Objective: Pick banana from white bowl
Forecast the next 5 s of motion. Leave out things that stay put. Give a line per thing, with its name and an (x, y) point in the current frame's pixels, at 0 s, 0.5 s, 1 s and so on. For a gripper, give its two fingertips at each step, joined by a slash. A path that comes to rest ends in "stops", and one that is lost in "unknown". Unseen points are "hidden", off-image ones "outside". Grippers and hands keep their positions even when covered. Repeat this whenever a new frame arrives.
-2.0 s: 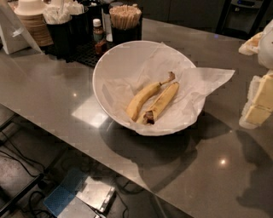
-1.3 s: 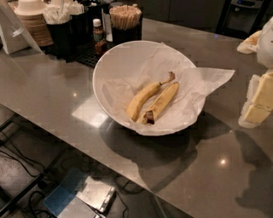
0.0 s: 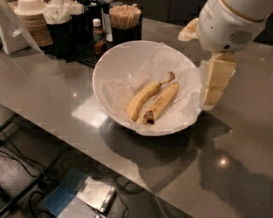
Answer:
robot gripper: (180, 38)/(206, 108) (171, 39)/(194, 107) (171, 38)/(189, 106) (168, 36)/(190, 102) (165, 33)/(191, 97) (155, 42)/(191, 102) (149, 50)/(193, 109) (139, 50)/(185, 110) (122, 55)/(169, 114) (128, 66)/(169, 120) (134, 76)/(169, 126)

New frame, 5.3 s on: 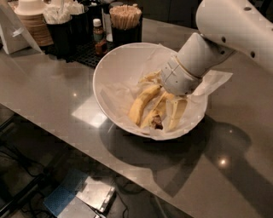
robot gripper: (138, 83)/(169, 131) (142, 76)/(171, 120) (145, 69)/(173, 109) (145, 78)/(164, 103) (142, 86)/(161, 108) (138, 93)/(161, 115) (139, 95)/(162, 118) (140, 99)/(163, 120) (141, 102)/(164, 124) (142, 105)/(162, 124) (145, 111)/(157, 123)

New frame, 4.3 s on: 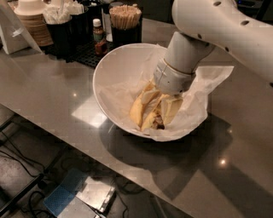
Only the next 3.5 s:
banana with thick dark stem: (161, 109) (158, 109) (156, 110) (157, 109) (161, 107) (171, 91) (181, 79) (198, 79)
robot gripper: (142, 103)/(164, 124) (144, 109)/(158, 123) (145, 111)/(157, 122) (148, 108)/(159, 121) (157, 101)/(167, 116) (162, 84)/(172, 102) (161, 74)/(174, 93) (173, 70)/(187, 91)

